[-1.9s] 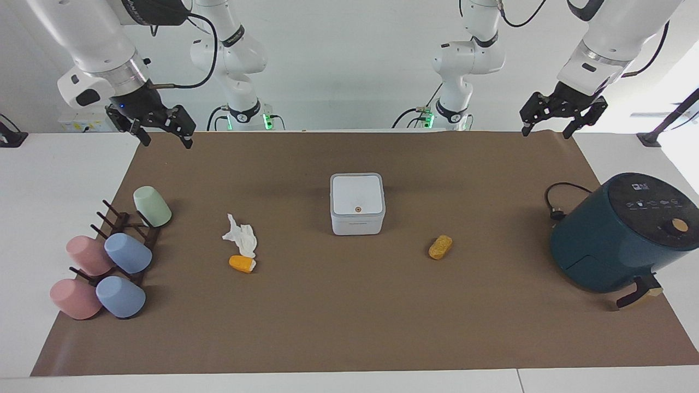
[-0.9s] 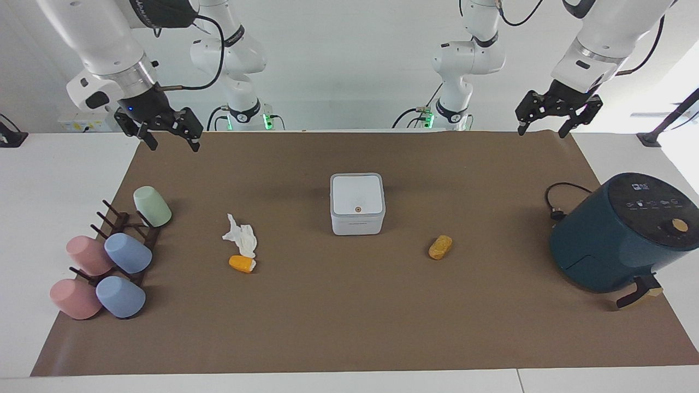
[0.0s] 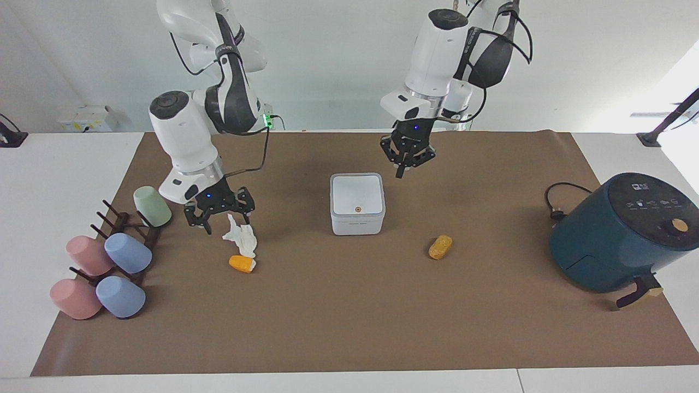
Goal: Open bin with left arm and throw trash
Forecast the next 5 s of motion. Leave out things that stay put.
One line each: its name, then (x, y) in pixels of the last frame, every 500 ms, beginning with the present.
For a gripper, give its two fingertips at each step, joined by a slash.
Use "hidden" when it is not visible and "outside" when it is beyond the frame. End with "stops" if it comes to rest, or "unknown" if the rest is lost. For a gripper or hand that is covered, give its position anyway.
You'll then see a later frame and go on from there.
crumpled white tissue: (241, 237) (241, 237) (241, 237) (243, 238) (250, 223) (324, 205) (347, 200) (359, 198) (357, 201) stops
robot's left gripper: (400, 176)/(401, 176) (366, 208)/(367, 208) (358, 209)/(359, 209) (384, 179)/(385, 179) (442, 169)/(450, 170) (489, 164)/(525, 165) (526, 154)/(563, 154) (529, 155)/(568, 156) (476, 200)/(513, 205) (445, 237)/(478, 245) (427, 244)/(455, 254)
robot's right gripper: (211, 232)/(246, 222) (226, 239)/(257, 230) (231, 242)/(253, 235) (240, 238)/(242, 238) (249, 219)/(250, 218) (335, 199)/(336, 199) (360, 197)/(360, 197) (356, 191)/(364, 191) (347, 193)/(368, 192) (276, 230)/(304, 223) (231, 262)/(260, 241)

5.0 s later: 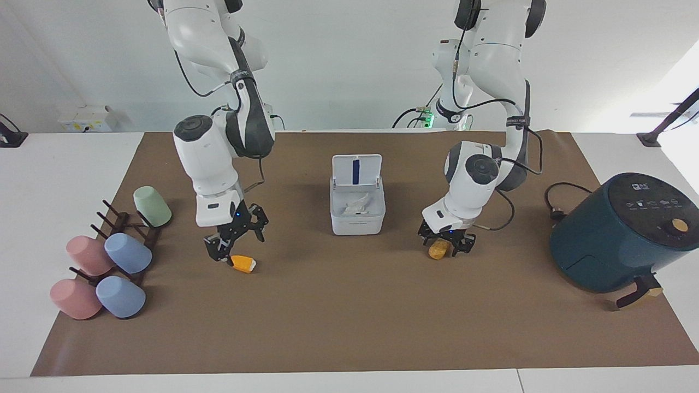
orange corn piece: (242, 263) (242, 263) (243, 263) (246, 254) (249, 229) (281, 216) (349, 199) (358, 194) hidden hidden hidden
golden-brown food piece: (440, 247) (446, 228) (409, 205) (370, 203) stops
robot's left gripper: (427, 244)/(454, 255) (435, 239)/(448, 244) (403, 203)/(416, 207) (357, 188)/(372, 192) (360, 181)/(391, 186) (447, 189)/(479, 189) (512, 174)/(548, 175) (533, 154)/(572, 155) (535, 143)/(574, 144) stops
robot's right gripper: (232, 264)/(260, 242) (230, 276)/(248, 251) (234, 275)/(250, 252) (244, 267)/(252, 257) (241, 231)/(252, 225) (304, 213)/(316, 210) (352, 201)/(364, 200) (356, 194)/(369, 194) (347, 189)/(375, 189) (249, 193)/(284, 195) (162, 142)/(198, 146)

